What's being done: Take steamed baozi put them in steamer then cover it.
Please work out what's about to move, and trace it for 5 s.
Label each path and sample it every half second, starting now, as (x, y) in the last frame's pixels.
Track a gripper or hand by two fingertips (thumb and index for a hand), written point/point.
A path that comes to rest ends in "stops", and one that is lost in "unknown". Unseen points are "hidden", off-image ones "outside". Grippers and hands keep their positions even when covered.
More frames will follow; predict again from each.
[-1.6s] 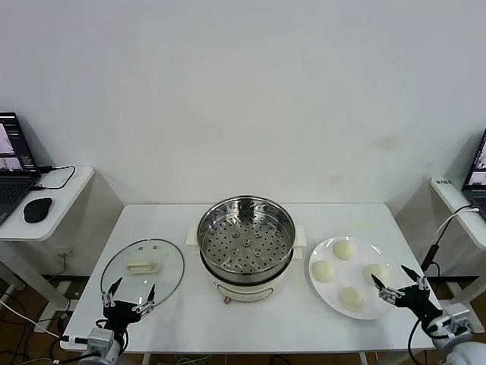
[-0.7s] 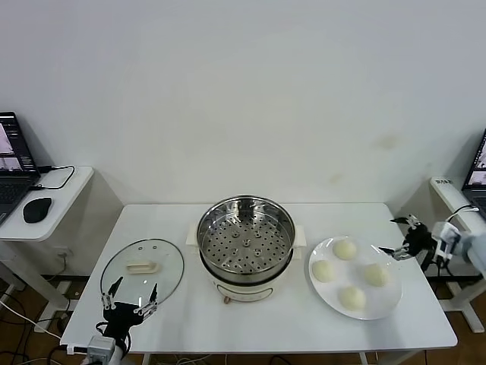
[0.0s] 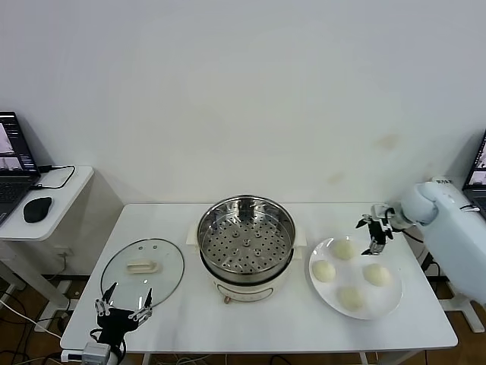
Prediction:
white baozi: (345, 249) (345, 249) (345, 249) (345, 249) (344, 248) (343, 237) (326, 216) (284, 201) (248, 191) (243, 205) (244, 215)
robot's left gripper: (116, 284)/(151, 289) (117, 288)/(151, 294) (119, 290)/(153, 295) (121, 292)/(154, 297) (124, 292)/(157, 298) (127, 291)/(160, 297) (121, 287)/(154, 292) (114, 287)/(148, 292) (112, 290)/(146, 294) (113, 294)/(148, 298) (115, 295)/(149, 298)
robot's right gripper: (355, 231)/(360, 255) (346, 236)/(352, 260) (344, 237)/(349, 261) (344, 238)/(349, 262) (343, 241)/(346, 258) (346, 228)/(348, 244) (311, 185)/(316, 201) (254, 176)/(268, 190) (235, 193)/(253, 199) (233, 209)/(251, 212) (235, 220)/(253, 222)

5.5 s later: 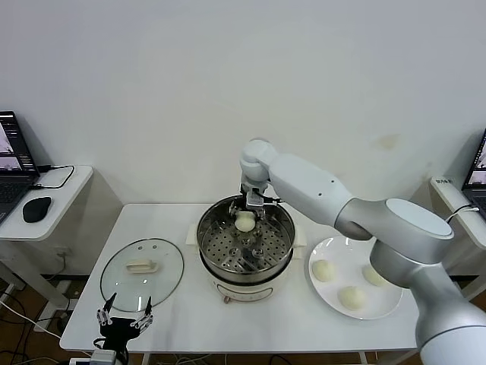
white baozi: (323, 271) (323, 271) (323, 271) (323, 271) (323, 271) (323, 271) (323, 271) (323, 271) (327, 265) (334, 256) (329, 228)
robot's left gripper: (116, 294)/(150, 298) (120, 293)/(154, 296) (125, 290)/(158, 295) (127, 293)/(161, 298) (129, 296)/(162, 302) (129, 300)/(162, 306) (129, 301)/(162, 307) (129, 302)/(162, 307) (131, 304)/(163, 309) (134, 300)/(167, 305) (129, 293)/(162, 298)
robot's right gripper: (234, 220)/(259, 223) (235, 198)/(262, 209) (295, 183)/(310, 209) (343, 215)/(350, 243) (342, 246)/(346, 273) (329, 255)/(333, 281) (323, 258)/(327, 283) (324, 260)/(328, 285) (326, 263)/(328, 282) (335, 250)/(337, 268) (332, 213)/(333, 231)

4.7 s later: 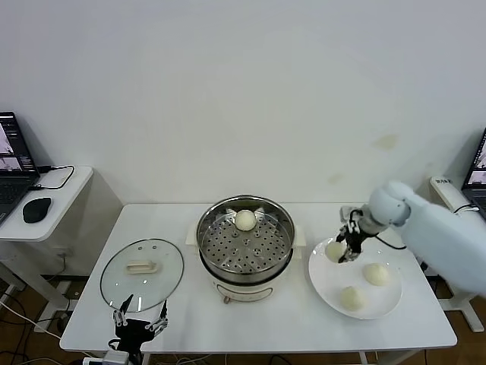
white baozi: (336, 252) (323, 212) (269, 202) (235, 224) (220, 239) (218, 243) stops
human hand: outside outside outside outside outside (1, 208)/(9, 205) (18, 205)/(36, 198) (23, 205)/(44, 197) stops
robot's left gripper: (133, 296)/(165, 301) (125, 291)/(159, 296) (119, 288)/(154, 292) (119, 286)/(154, 290) (121, 285)/(156, 289) (122, 286)/(157, 289) (125, 285)/(160, 289) (129, 290)/(164, 295) (130, 297)/(164, 302) (129, 302)/(163, 307) (130, 303)/(163, 308)
robot's right gripper: (338, 238)/(341, 255) (316, 200)/(318, 219) (260, 199)/(264, 217) (231, 223)/(234, 240) (221, 235)/(223, 252) (221, 229)/(223, 253) (249, 211)/(253, 236) (319, 213)/(326, 242) (354, 255)/(363, 284) (357, 274)/(366, 302) (353, 284)/(361, 312)

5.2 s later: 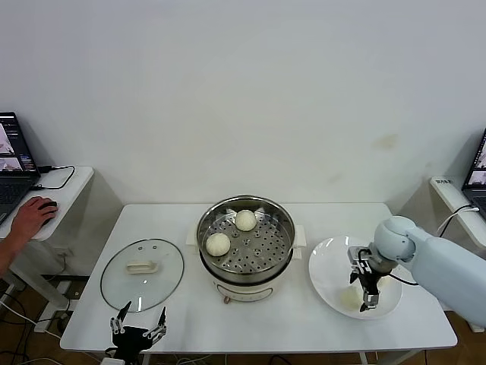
white baozi: (352, 298) (352, 298) (354, 292) (356, 265) (328, 210) (290, 215) (251, 220) (245, 243) (246, 255) (245, 262) (246, 263)
robot's left gripper: (131, 303)/(165, 308) (132, 305)/(166, 310) (133, 305)/(166, 309) (137, 299)/(169, 304) (129, 296)/(163, 299) (122, 296)/(156, 299) (118, 292)/(152, 294) stops
robot's right gripper: (352, 286)/(360, 313) (351, 289)/(357, 311) (354, 285)/(359, 304) (359, 251)/(363, 269) (315, 193)/(323, 211) (261, 190)/(277, 205) (237, 223)/(259, 230) (235, 246)/(257, 247) (236, 257)/(257, 257) (234, 266)/(256, 266) (233, 263)/(263, 264)

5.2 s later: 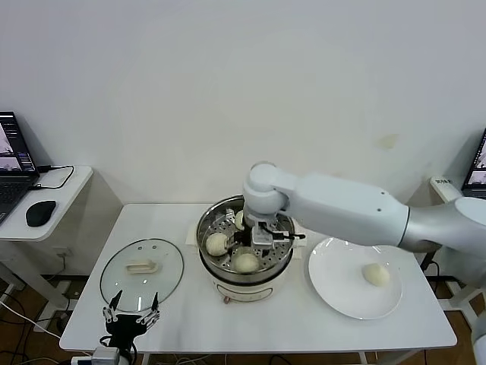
white baozi: (376, 275) (376, 275) (376, 275) (376, 275) (376, 275) (376, 275) (376, 275) (377, 273) (376, 262) (350, 236) (303, 215)
robot's left gripper: (122, 291)/(157, 293) (129, 289)/(163, 293) (136, 292)/(169, 296) (131, 298)/(165, 303) (131, 304)/(164, 309) (130, 308)/(162, 313) (130, 309)/(163, 313) (132, 310)/(164, 315) (133, 308)/(166, 312) (127, 301)/(160, 306) (125, 292)/(158, 296)
robot's right gripper: (232, 252)/(262, 255) (271, 205)/(296, 226) (344, 215)/(354, 243) (369, 244)/(377, 271) (372, 258)/(379, 284) (372, 260)/(378, 285) (373, 263)/(380, 288) (374, 264)/(379, 285) (377, 257)/(381, 276) (346, 225)/(350, 245) (295, 204)/(299, 224)

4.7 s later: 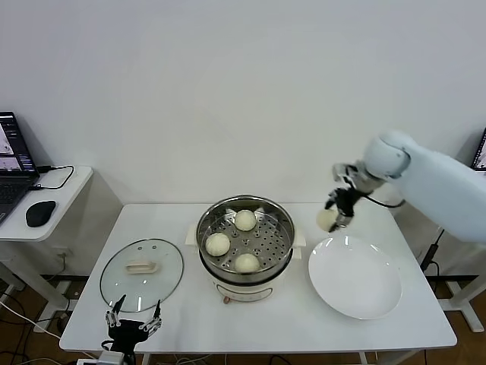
white baozi: (328, 220) (282, 211) (278, 220) (274, 228) (270, 236) stops
robot's left gripper: (126, 296)/(159, 301) (125, 288)/(159, 293) (126, 287)/(160, 291) (127, 287)/(161, 290) (129, 286)/(163, 290) (134, 286)/(167, 288) (133, 281)/(167, 284) (128, 274)/(162, 278) (123, 253)/(154, 265) (130, 250)/(142, 268) (130, 249)/(134, 267)
robot's right gripper: (321, 211)/(325, 230) (278, 206)/(283, 225) (265, 218)/(270, 236) (269, 227)/(273, 245) (269, 220)/(275, 244) (269, 183)/(266, 209) (310, 150)/(289, 172) (364, 201)/(336, 207) (382, 247)/(355, 246) (393, 254)/(364, 251) (398, 259)/(370, 255)

